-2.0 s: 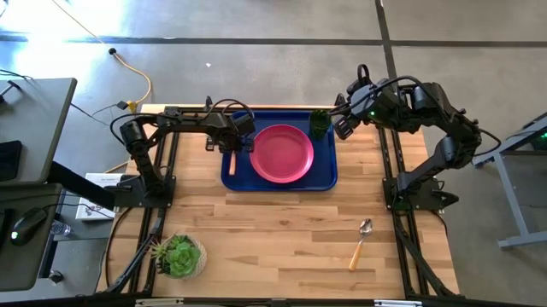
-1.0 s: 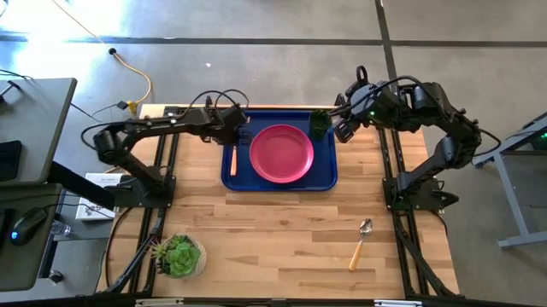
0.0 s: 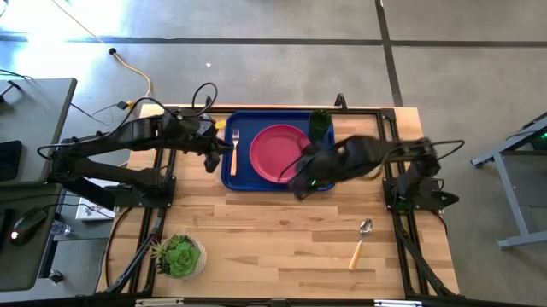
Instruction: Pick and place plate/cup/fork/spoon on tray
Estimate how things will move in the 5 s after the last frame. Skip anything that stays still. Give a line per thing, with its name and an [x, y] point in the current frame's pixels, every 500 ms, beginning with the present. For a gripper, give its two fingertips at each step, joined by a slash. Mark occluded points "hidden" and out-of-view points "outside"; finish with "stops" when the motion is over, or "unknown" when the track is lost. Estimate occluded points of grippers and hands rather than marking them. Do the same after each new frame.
robot's right gripper: [304, 181]/[312, 177] [298, 213]/[306, 208] [317, 234]/[326, 231] [353, 241]/[363, 241] [351, 251]/[360, 250] [355, 251]/[364, 250] [354, 252]/[362, 252] [355, 253]/[359, 252] [357, 254]/[359, 253] [355, 253]/[356, 253] [348, 253]/[349, 253]

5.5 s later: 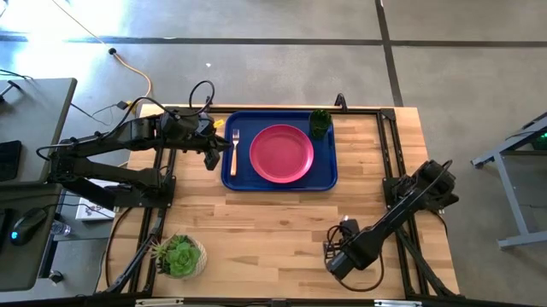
spoon with wooden handle: [349, 241] [350, 240] [351, 238] [351, 238] [351, 238] [350, 238] [347, 237] [331, 234] [310, 230] stops
robot's right gripper: [347, 248]/[347, 248] [352, 242]/[352, 242] [348, 245]/[348, 245] [348, 245]/[356, 244] [352, 248]/[360, 248] [353, 249]/[358, 249] [353, 248]/[355, 248] [327, 245]/[329, 244] [310, 240]/[310, 241] [307, 238]/[307, 238] [305, 236]/[306, 237]

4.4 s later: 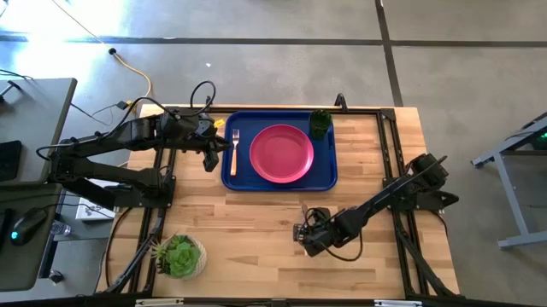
robot's left gripper: [229, 142]/[230, 145] [229, 142]/[230, 145] [229, 142]/[230, 145] [229, 142]/[230, 145] [229, 142]/[230, 145] [225, 138]/[227, 141] [235, 141]/[236, 143] [248, 146]/[249, 148] [269, 153]/[271, 155] [279, 176]/[281, 178] [275, 190]/[277, 192]
robot's right gripper: [306, 238]/[307, 238] [306, 236]/[307, 237] [304, 236]/[305, 236] [302, 235]/[306, 235] [298, 226]/[301, 227] [294, 208]/[297, 208] [294, 200]/[297, 200] [303, 171]/[306, 170] [328, 162]/[330, 161] [344, 167]/[347, 165] [339, 193]/[342, 191]

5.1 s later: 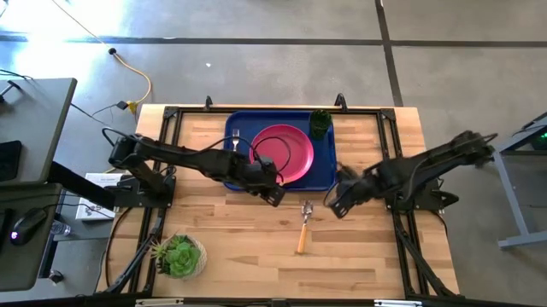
spoon with wooden handle: [304, 227] [304, 227] [304, 227] [303, 226] [299, 223] [293, 219] stops
robot's left gripper: [272, 189]/[275, 191] [268, 186]/[270, 188] [267, 184]/[269, 186] [267, 183]/[269, 185] [267, 183]/[269, 185] [265, 184]/[267, 186] [264, 186]/[266, 188] [265, 184]/[266, 187] [271, 186]/[273, 188] [270, 195]/[273, 199] [277, 196]/[282, 202]
robot's right gripper: [338, 201]/[341, 199] [320, 225]/[322, 223] [312, 230]/[315, 228] [307, 232]/[310, 230] [298, 228]/[302, 227] [292, 227]/[295, 226] [298, 209]/[301, 208] [311, 194]/[314, 192] [325, 186]/[328, 184] [327, 186]/[330, 184] [331, 189]/[334, 187]

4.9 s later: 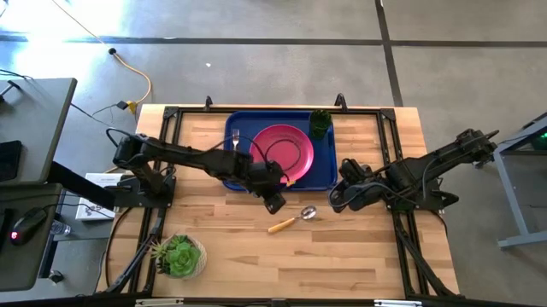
spoon with wooden handle: [293, 219] [293, 219] [293, 219] [293, 219] [293, 219] [293, 219] [293, 218] [294, 217] [295, 214] [292, 207] [274, 179]
robot's left gripper: [276, 192]/[281, 199] [276, 210]/[281, 217] [281, 220]/[284, 227] [282, 221]/[286, 228] [283, 220]/[286, 227] [281, 217]/[284, 223] [282, 217]/[283, 219] [283, 220]/[285, 222] [288, 221]/[289, 222] [288, 215]/[289, 217] [273, 188]/[275, 190]

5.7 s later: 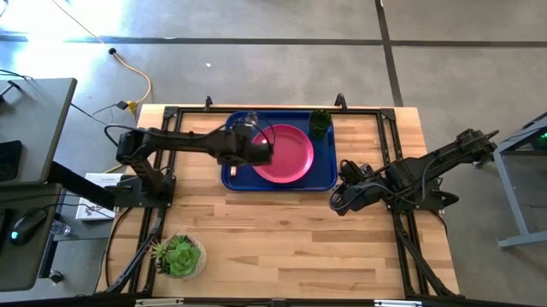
spoon with wooden handle: [249, 139] [246, 144] [243, 148] [242, 152] [242, 153] stops
robot's left gripper: [244, 147]/[247, 147] [234, 146]/[237, 146] [237, 156]/[240, 156] [240, 161]/[242, 161] [241, 163]/[243, 163] [240, 163]/[245, 163] [243, 165]/[248, 165] [243, 165]/[248, 166] [242, 167]/[247, 167] [242, 167]/[247, 167] [246, 163]/[250, 163]

